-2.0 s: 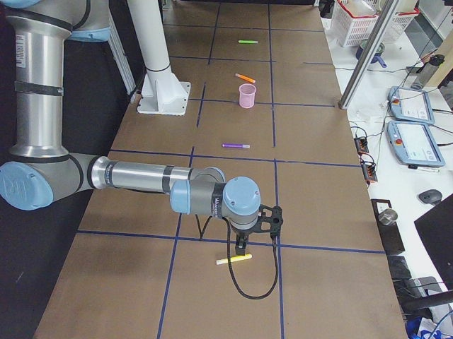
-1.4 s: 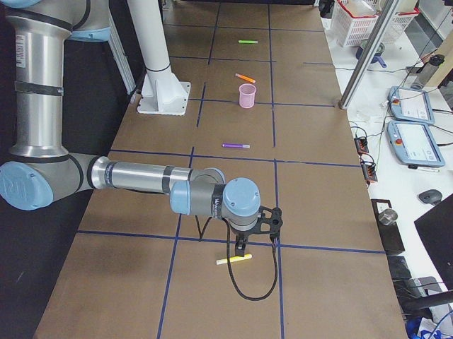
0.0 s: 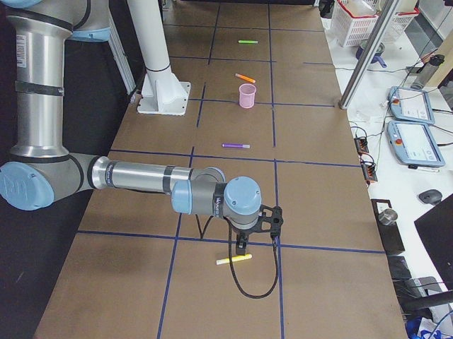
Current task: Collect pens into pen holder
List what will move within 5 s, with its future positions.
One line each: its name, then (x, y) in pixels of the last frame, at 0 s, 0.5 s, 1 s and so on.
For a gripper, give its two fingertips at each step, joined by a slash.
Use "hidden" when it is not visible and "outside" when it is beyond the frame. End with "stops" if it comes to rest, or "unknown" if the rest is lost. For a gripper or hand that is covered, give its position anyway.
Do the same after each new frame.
robot's left gripper: outside outside outside/(255, 2) (259, 16)/(255, 22) (259, 24)/(255, 31) (260, 27)/(258, 34) (257, 34)/(255, 41) (253, 39)/(251, 46) (253, 40)/(250, 46) stops
robot's right gripper: (246, 221)/(243, 247) (256, 213)/(255, 239) (258, 221)/(259, 247) (259, 221)/(261, 246) (261, 218)/(263, 243) stops

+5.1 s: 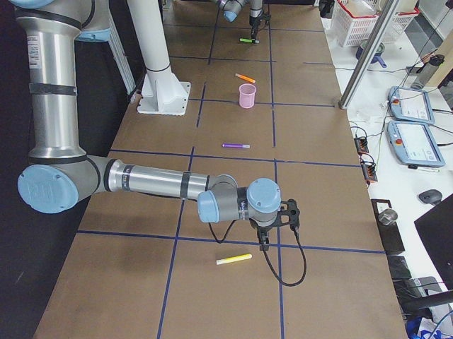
green pen: (249, 41) (257, 40) (266, 39) (266, 41) (261, 53) (255, 65) (254, 74) (257, 80) (255, 83) (252, 85) hidden
robot's left gripper: (253, 43)/(252, 44) (260, 39)/(260, 40) (271, 40)/(270, 41) (268, 42)/(266, 43) (258, 49)/(257, 49) (255, 63)/(253, 63) (260, 71)/(259, 71) (263, 77)/(261, 77) (258, 82)/(256, 82) (257, 82)/(254, 83) (262, 72)/(253, 74)

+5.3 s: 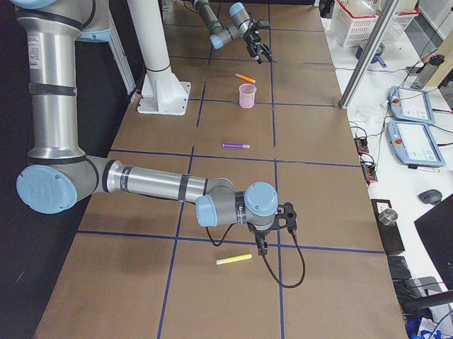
yellow pen: (234, 259) (234, 259) (234, 259) (234, 259) (234, 259) (234, 259) (236, 255) (240, 242) (253, 191) (267, 141) (276, 95)
robot's left gripper: (270, 63)/(261, 64) (276, 47)/(268, 51) (275, 46)/(268, 50) (275, 47)/(268, 50) (275, 47)/(268, 50) (275, 47)/(268, 51) (275, 47)/(268, 51) (274, 47)/(267, 51) (269, 51)/(263, 55) (267, 54)/(261, 59) (267, 56)/(261, 62)
robot's right gripper: (258, 223)/(261, 248) (252, 234)/(259, 258) (245, 241)/(252, 263) (243, 245)/(250, 266) (243, 246)/(249, 263) (244, 249)/(248, 261) (244, 253)/(245, 258) (254, 234)/(255, 238) (278, 173)/(279, 177) (294, 123)/(296, 126) (286, 88)/(287, 91)

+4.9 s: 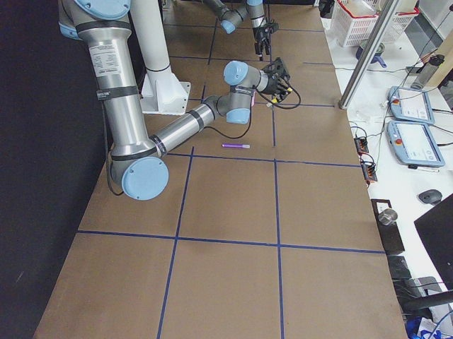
yellow pen: (279, 97) (259, 82) (256, 77) (255, 77) (253, 81) hidden hidden hidden hidden hidden hidden
robot's left gripper: (267, 56)/(261, 61) (267, 57)/(261, 63) (267, 58)/(261, 64) (267, 59)/(261, 64) (267, 59)/(261, 64) (267, 59)/(261, 64) (266, 61)/(260, 66) (259, 68)/(254, 74) (253, 73)/(247, 80) (252, 76)/(246, 83) (251, 79)/(247, 83)
robot's right gripper: (289, 91)/(290, 95) (266, 74)/(267, 77) (261, 67)/(263, 70) (260, 69)/(261, 72) (256, 75)/(257, 78) (251, 72)/(256, 80) (254, 69)/(261, 79) (258, 83)/(264, 94) (257, 94)/(261, 105) stops

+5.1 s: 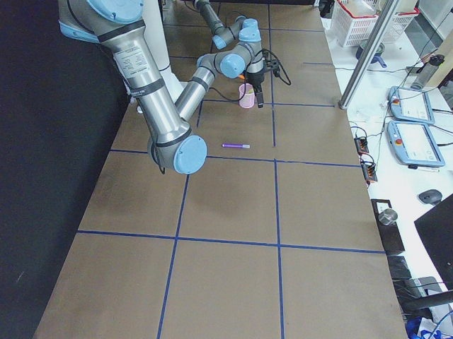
orange pen: (245, 78) (245, 78) (245, 78) (247, 75) (254, 64) (260, 56) hidden hidden hidden hidden hidden
robot's left gripper: (251, 79)/(247, 83) (250, 80)/(247, 84) (249, 81)/(248, 83) (253, 75)/(251, 76) (259, 60)/(258, 61) (265, 56)/(264, 56) (262, 65)/(260, 64) (259, 75)/(258, 75) (261, 79)/(259, 78) stops

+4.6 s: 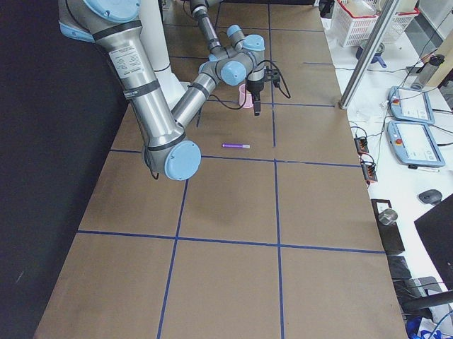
robot's left gripper: (261, 81)/(259, 81) (263, 81)/(256, 80) (265, 76)/(256, 75) (272, 63)/(264, 63) (276, 54)/(269, 55) (277, 48)/(271, 50) stops
robot's right gripper: (254, 102)/(257, 115) (254, 102)/(257, 115) (254, 104)/(256, 117) (249, 114)/(252, 127) (248, 126)/(251, 140) (248, 133)/(250, 147) (246, 137)/(248, 150) (245, 140)/(246, 152) (243, 141)/(245, 151) (243, 144)/(244, 150) (244, 144)/(244, 147)

